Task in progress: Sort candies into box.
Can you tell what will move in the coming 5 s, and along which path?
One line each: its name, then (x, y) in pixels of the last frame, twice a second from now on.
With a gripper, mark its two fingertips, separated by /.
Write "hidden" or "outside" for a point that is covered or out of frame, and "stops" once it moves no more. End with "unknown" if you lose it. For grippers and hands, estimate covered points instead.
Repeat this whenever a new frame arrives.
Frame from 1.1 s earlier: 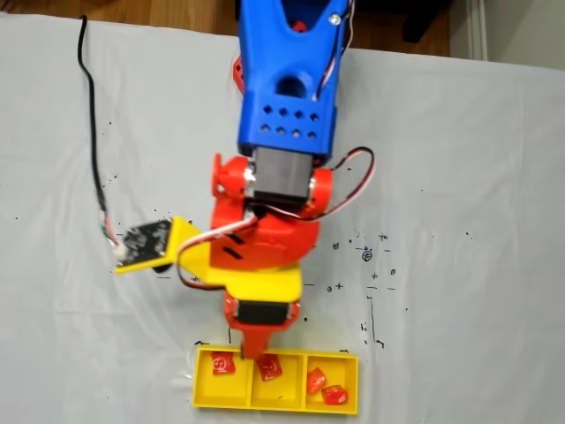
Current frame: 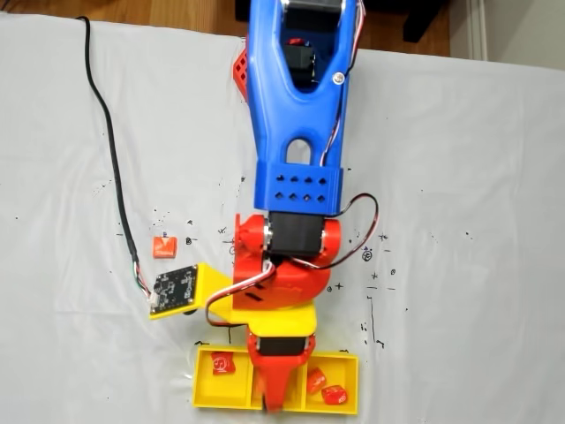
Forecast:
gripper: (265, 368)/(331, 373) (260, 355)/(266, 356) (187, 265)/(187, 265) (144, 240)/(185, 237) (137, 253)/(197, 247) (147, 256)/(197, 249) (152, 255)/(170, 252) (166, 283)/(187, 282) (203, 347)/(226, 351) (222, 371)/(243, 374) (216, 378)/(260, 383)

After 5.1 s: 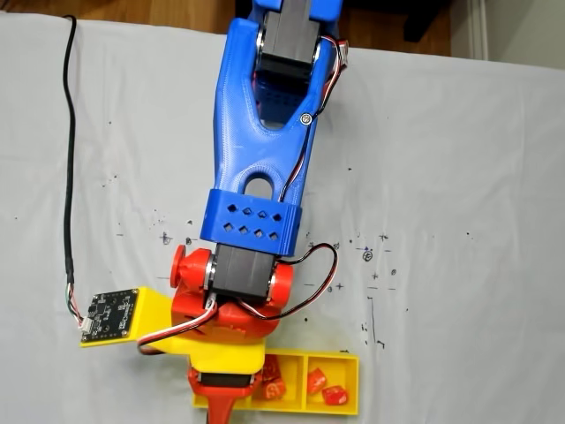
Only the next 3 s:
gripper: (216, 378)/(273, 385) (210, 370)/(228, 372) (222, 282)/(222, 282) (278, 201)/(278, 201) (294, 182)/(294, 182) (284, 183)/(298, 183) (284, 181)/(284, 181)

